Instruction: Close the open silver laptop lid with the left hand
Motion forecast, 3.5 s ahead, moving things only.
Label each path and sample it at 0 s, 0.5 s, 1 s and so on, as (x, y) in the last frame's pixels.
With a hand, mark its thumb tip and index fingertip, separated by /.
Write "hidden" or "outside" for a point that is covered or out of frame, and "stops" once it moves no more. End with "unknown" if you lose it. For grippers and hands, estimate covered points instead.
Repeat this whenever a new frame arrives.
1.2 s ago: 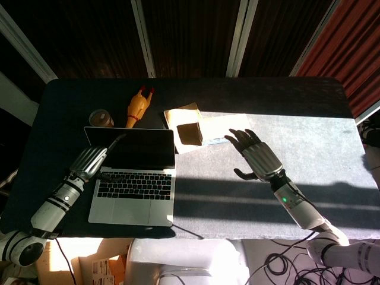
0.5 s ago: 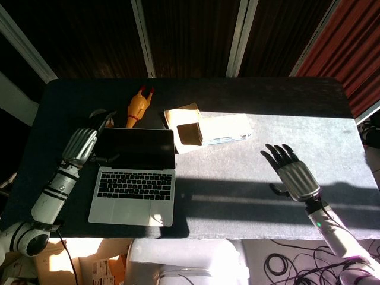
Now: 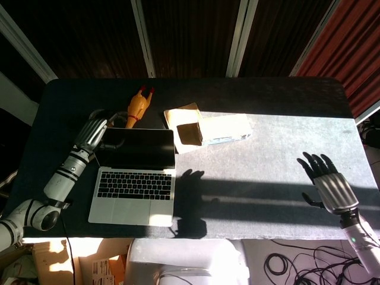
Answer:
silver laptop: (132, 176) (132, 177) (131, 184) (129, 198) (127, 199) (129, 199) stops
left robot hand: (124, 140)/(127, 117) (130, 146)/(135, 126) (129, 160)/(134, 143) (123, 188)/(127, 174) (121, 218)/(126, 198) (120, 228)/(126, 204) (117, 235)/(126, 208) (115, 224)/(121, 195)
right robot hand: (302, 193)/(297, 159) (308, 194)/(304, 159) (307, 195)/(302, 161) (305, 198)/(301, 163) (302, 201)/(297, 167) (300, 204)/(294, 171) (300, 205)/(294, 171) (304, 203)/(299, 169)

